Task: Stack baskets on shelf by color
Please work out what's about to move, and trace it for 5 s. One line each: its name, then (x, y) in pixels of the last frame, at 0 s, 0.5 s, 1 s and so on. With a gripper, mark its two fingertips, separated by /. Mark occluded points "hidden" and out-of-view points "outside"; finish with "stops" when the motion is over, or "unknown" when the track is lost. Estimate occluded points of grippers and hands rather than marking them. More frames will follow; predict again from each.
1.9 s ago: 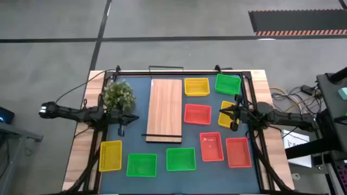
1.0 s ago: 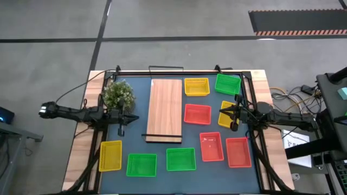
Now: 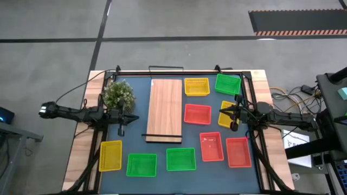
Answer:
robot's left gripper: (140, 119)/(140, 119) (140, 119)/(140, 119) (140, 119)/(140, 119) (134, 113)/(134, 113) (128, 108)/(128, 108) (138, 107)/(138, 107) (156, 121)/(156, 121) (139, 164)/(139, 164) (134, 182)/(134, 182) (136, 181)/(136, 182) (141, 174)/(140, 181)
robot's right gripper: (218, 112)/(218, 112) (218, 112)/(218, 112) (218, 111)/(218, 111) (219, 107)/(219, 107) (221, 101)/(221, 101) (221, 101)/(221, 101) (222, 101)/(222, 101) (222, 101)/(222, 101) (221, 104)/(221, 104) stops

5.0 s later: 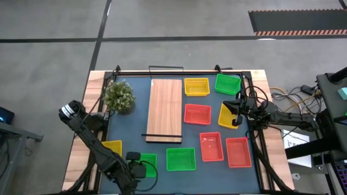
green plastic basket: (142, 165) (142, 165) (142, 167) (145, 182) (151, 156) (158, 120) (165, 83) stops
robot's left gripper: (141, 174)/(140, 181) (144, 176)/(143, 183) (143, 179)/(143, 180) (145, 194)/(145, 194) (151, 171)/(151, 171) (166, 105)/(166, 105) (166, 91)/(166, 91) (167, 91)/(167, 91) (167, 91)/(167, 92) (167, 91)/(167, 92) (169, 88)/(169, 89)

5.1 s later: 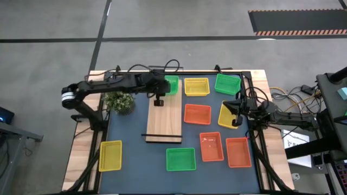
red plastic basket: (197, 114) (197, 114) (197, 114) (197, 114) (197, 114) (197, 114) (198, 113) (195, 110) (184, 107) (173, 107) (170, 106)
robot's left gripper: (169, 89)/(169, 91) (166, 111)/(166, 113) (154, 109)/(154, 111) (148, 107)/(148, 109) (148, 106)/(148, 107) (148, 106)/(148, 107) (148, 106)/(148, 107) (148, 106)/(148, 107) stops
robot's right gripper: (221, 104)/(221, 104) (219, 101)/(219, 101) (209, 101)/(209, 101) (201, 110)/(201, 110) (198, 117)/(198, 116) (199, 126)/(199, 121) (199, 124)/(199, 123) (199, 122)/(199, 122) (182, 118)/(182, 118) (173, 117)/(173, 117) (173, 115)/(173, 113)

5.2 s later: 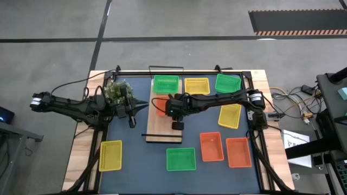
robot's left gripper: (148, 103)/(148, 104) (148, 103)/(148, 104) (148, 103)/(148, 105) (148, 103)/(148, 105) (149, 104)/(149, 105) (152, 105)/(152, 106) (153, 105)/(154, 106) (156, 114)/(156, 115) (123, 144)/(124, 145) (119, 153)/(121, 154) (115, 152)/(121, 154)
robot's right gripper: (172, 115)/(172, 112) (186, 108)/(186, 107) (182, 106)/(182, 106) (178, 106)/(178, 106) (181, 103)/(181, 103) (184, 106)/(184, 106) (186, 110)/(186, 110) (190, 108)/(190, 108) stops

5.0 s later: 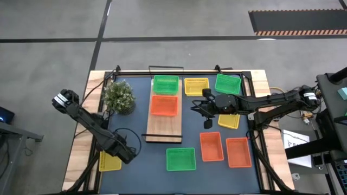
yellow plastic basket: (111, 155) (111, 155) (110, 160) (124, 168) (147, 129) (154, 108) (154, 115) (155, 122) (155, 126) stops
robot's left gripper: (115, 152)/(121, 154) (118, 153)/(123, 155) (115, 163)/(115, 163) (124, 171)/(124, 171) (140, 137)/(140, 137) (152, 118)/(152, 118) (153, 126)/(153, 126) (152, 133)/(152, 133) (153, 134)/(153, 134) (149, 130)/(148, 134) (133, 128)/(133, 128)

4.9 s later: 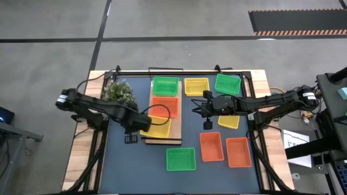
yellow plastic basket: (156, 127) (156, 127) (159, 126) (162, 124) (164, 124) stops
robot's left gripper: (134, 127)/(134, 127) (137, 131)/(137, 131) (143, 133)/(143, 133) (148, 126)/(148, 127) (150, 126)/(150, 126) (151, 126)/(151, 126) (150, 122)/(150, 122) (159, 120)/(159, 120) (155, 116)/(155, 116) stops

